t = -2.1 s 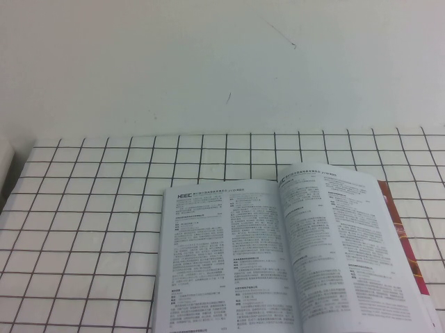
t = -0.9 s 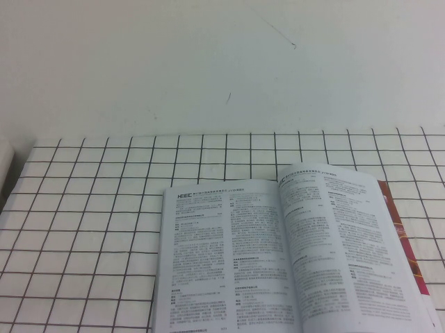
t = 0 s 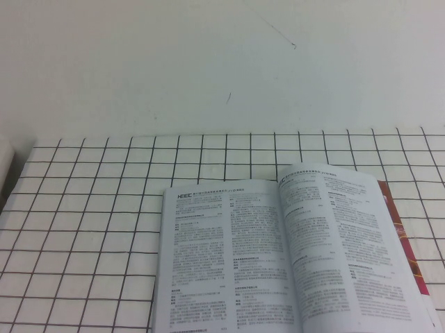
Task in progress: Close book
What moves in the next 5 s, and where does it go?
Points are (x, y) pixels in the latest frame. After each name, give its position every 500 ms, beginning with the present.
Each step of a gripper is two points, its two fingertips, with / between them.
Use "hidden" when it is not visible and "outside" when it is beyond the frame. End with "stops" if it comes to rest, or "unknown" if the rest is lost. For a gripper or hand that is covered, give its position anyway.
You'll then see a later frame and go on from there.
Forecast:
HEEC catalog book: (289, 255) (289, 255) (289, 255) (290, 256) (294, 257) (303, 257) (305, 249) (306, 241) (317, 236) (353, 242) (367, 255)
robot's left gripper: outside outside (66, 261)/(66, 261) (116, 249)/(116, 249) (125, 254)/(125, 254) (158, 280)/(158, 280) (212, 269)/(212, 269) (255, 218)/(255, 218) (282, 196)/(282, 196) (348, 186)/(348, 186) (270, 143)/(270, 143)
robot's right gripper: outside outside (418, 197)/(418, 197) (310, 246)/(310, 246) (328, 263)/(328, 263) (329, 263)/(329, 263) (329, 264)/(329, 264) (329, 263)/(329, 263) (348, 195)/(348, 195) (414, 88)/(414, 88) outside

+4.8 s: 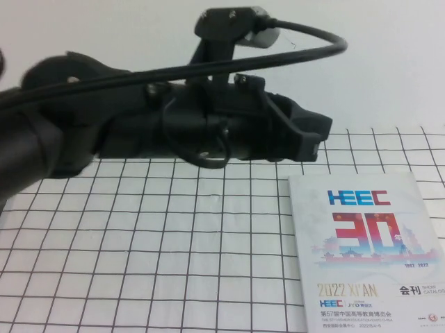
robot's left gripper: (330, 133)/(330, 133) (183, 162)/(183, 162) (122, 285)/(122, 285) outside outside (46, 306)/(46, 306) outside outside outside stops

